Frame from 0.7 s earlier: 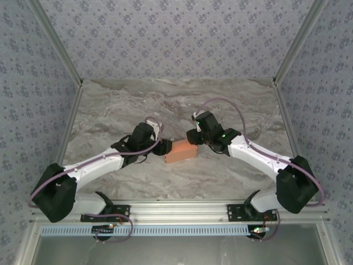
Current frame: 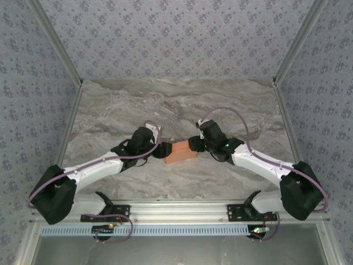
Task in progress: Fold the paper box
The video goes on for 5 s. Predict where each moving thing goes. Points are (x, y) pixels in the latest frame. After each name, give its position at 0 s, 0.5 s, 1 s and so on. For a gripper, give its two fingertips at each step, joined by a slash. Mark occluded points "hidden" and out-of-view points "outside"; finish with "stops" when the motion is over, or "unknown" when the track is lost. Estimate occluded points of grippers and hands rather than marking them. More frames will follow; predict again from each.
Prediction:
orange paper box: (180, 152) (179, 153) (179, 153) (181, 152) (181, 151) (181, 149) (181, 148) (180, 147) (180, 143) (180, 132) (180, 134)
robot's left gripper: (160, 144)/(170, 146) (155, 145)/(167, 146) (154, 151)/(162, 151) (156, 150)/(163, 149) (157, 149)/(164, 149) (159, 146)/(165, 146) (157, 143)/(166, 143) (158, 145)/(168, 144) (163, 144)/(171, 143) (163, 127)/(170, 126) (163, 134)/(171, 133)
robot's right gripper: (191, 141)/(201, 140) (190, 144)/(199, 142) (190, 143)/(200, 142) (190, 139)/(199, 137) (193, 144)/(199, 143) (194, 142)/(198, 141) (191, 136)/(197, 136) (190, 139)/(197, 138) (190, 137)/(196, 137) (191, 127)/(196, 127) (190, 135)/(196, 134)

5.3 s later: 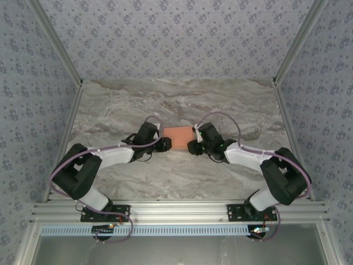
robot's left gripper: (163, 144)/(171, 143) (165, 143)/(173, 142) (156, 134)/(168, 135) (122, 126)/(141, 126) (102, 131)/(122, 128) (101, 132)/(120, 130) (99, 127)/(117, 125) (102, 127)/(120, 126) stops
robot's right gripper: (189, 146)/(195, 144) (189, 150)/(197, 148) (192, 140)/(206, 135) (214, 127)/(236, 123) (231, 135)/(252, 136) (234, 128)/(254, 129) stops

